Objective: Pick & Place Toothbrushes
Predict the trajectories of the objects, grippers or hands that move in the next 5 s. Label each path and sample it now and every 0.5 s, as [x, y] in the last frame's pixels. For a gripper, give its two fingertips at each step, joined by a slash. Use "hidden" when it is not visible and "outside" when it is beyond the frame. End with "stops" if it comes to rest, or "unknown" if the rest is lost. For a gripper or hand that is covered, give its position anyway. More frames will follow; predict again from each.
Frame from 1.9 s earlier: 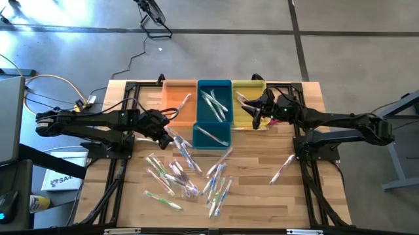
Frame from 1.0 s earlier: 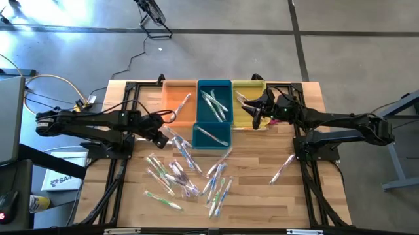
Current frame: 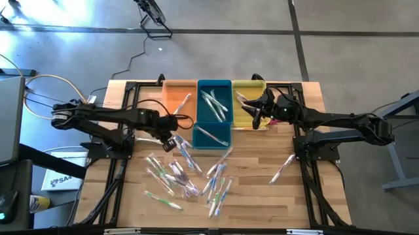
green wrapped toothbrush: [155, 141] [155, 141] [155, 141] [155, 141] [155, 141] [155, 142] [157, 143] [167, 129] [188, 102] [205, 87] [212, 90]
robot's left gripper: [170, 136]/[170, 136] [165, 143]/[165, 143] [164, 140]/[166, 146] [166, 138]/[168, 145] [166, 141]/[168, 147] [168, 145]/[168, 148] [167, 146]/[167, 146] [180, 129]/[180, 129] [200, 97]/[200, 98] [214, 74]/[214, 74] [220, 80]/[220, 80]
robot's right gripper: [242, 107]/[244, 103] [242, 107]/[244, 103] [242, 107]/[244, 103] [242, 107]/[244, 103] [242, 107]/[244, 104] [242, 107]/[244, 104] [242, 107]/[244, 104] [241, 111]/[242, 107] [242, 114]/[243, 110] stops

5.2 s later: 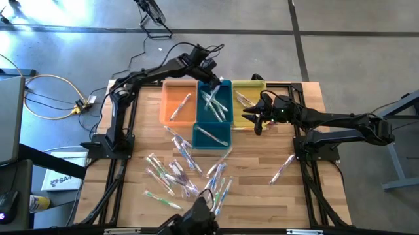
robot's left gripper: [221, 83]/[221, 83] [220, 86]/[220, 86] [217, 90]/[217, 90] [217, 89]/[218, 90] [217, 88]/[218, 89] [218, 84]/[221, 87] [218, 84]/[222, 86] [219, 86]/[222, 89] [223, 83]/[226, 86] [206, 87]/[208, 92] [184, 103]/[185, 109]

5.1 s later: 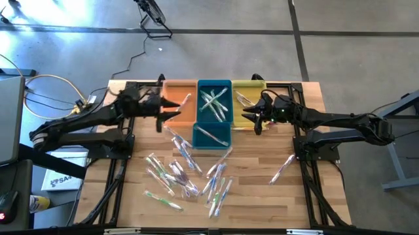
robot's left gripper: [180, 106]/[181, 112] [166, 117]/[165, 124] [163, 120]/[162, 127] [163, 122]/[162, 129] stops
robot's right gripper: [242, 114]/[243, 110] [242, 114]/[243, 110] [241, 114]/[243, 110] [241, 114]/[243, 110] [241, 114]/[243, 110] [241, 114]/[243, 110] [239, 114]/[240, 110] [236, 127]/[236, 121] [225, 139]/[225, 134] [226, 148]/[225, 143] [232, 155]/[231, 151]

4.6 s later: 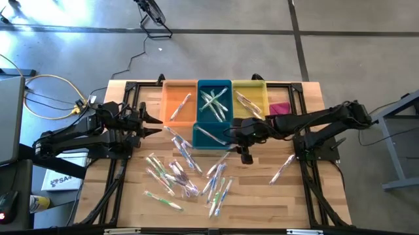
blue wrapped toothbrush: [214, 184] [214, 184] [214, 184] [214, 184] [214, 184] [214, 184] [214, 184] [216, 183] [218, 182] [220, 181] [218, 175]
blue wrapped toothbrush: [213, 179] [213, 179] [213, 179] [213, 179] [213, 179] [213, 179] [213, 179] [215, 178] [216, 177] [218, 176] [218, 172]
purple wrapped toothbrush: [186, 176] [186, 176] [186, 176] [186, 176] [186, 176] [186, 176] [186, 176] [186, 174] [186, 172] [186, 170] [182, 165]
robot's right gripper: [227, 151]/[226, 146] [235, 156]/[234, 151] [227, 155]/[225, 150] [226, 169]/[223, 164] [219, 171]/[217, 167] [219, 171]/[216, 167] [218, 168]/[216, 164] [219, 171]/[217, 167] [223, 170]/[221, 166] [229, 170]/[227, 165] [227, 168]/[226, 167]

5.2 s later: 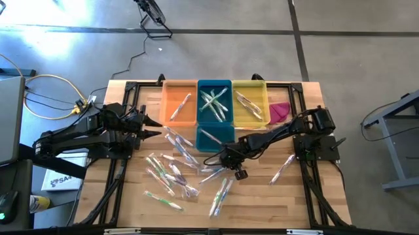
blue wrapped toothbrush: [217, 174] [215, 163] [213, 132] [212, 102] [210, 91] [209, 94] [207, 97] stops
robot's left gripper: [163, 126]/[162, 133] [163, 126]/[162, 133] [163, 121]/[162, 127] [159, 102]/[161, 107] [163, 101]/[165, 106] [170, 100]/[173, 105] [173, 99]/[175, 103] [181, 97]/[182, 100] [188, 100]/[189, 105] [190, 99]/[191, 105] [199, 95]/[201, 102]
robot's right gripper: [227, 168]/[226, 167] [225, 159]/[225, 159] [223, 129]/[223, 128] [224, 99]/[224, 98] [223, 93]/[224, 93] [221, 98]/[221, 97] [218, 101]/[218, 101] stops

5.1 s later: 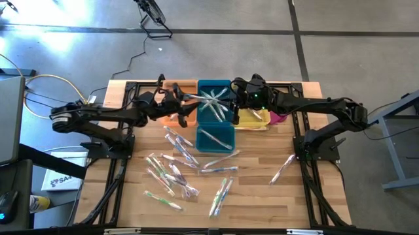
blue wrapped toothbrush: [206, 98] [206, 98] [206, 99] [206, 99] [206, 99] [192, 91] [177, 95] [179, 100] [181, 104] stops
robot's left gripper: [201, 95]/[202, 102] [201, 96]/[202, 102] [202, 99]/[202, 100] [202, 100]/[202, 100] [202, 97]/[202, 98] [184, 87]/[185, 88] [174, 91]/[174, 91] [177, 96]/[177, 96] [177, 99]/[178, 99] [179, 102]/[179, 102] [178, 102]/[179, 102]
robot's right gripper: [219, 102]/[219, 101] [219, 102]/[219, 101] [219, 102]/[219, 101] [219, 103]/[219, 99] [225, 106]/[228, 96] [237, 112]/[239, 102] stops

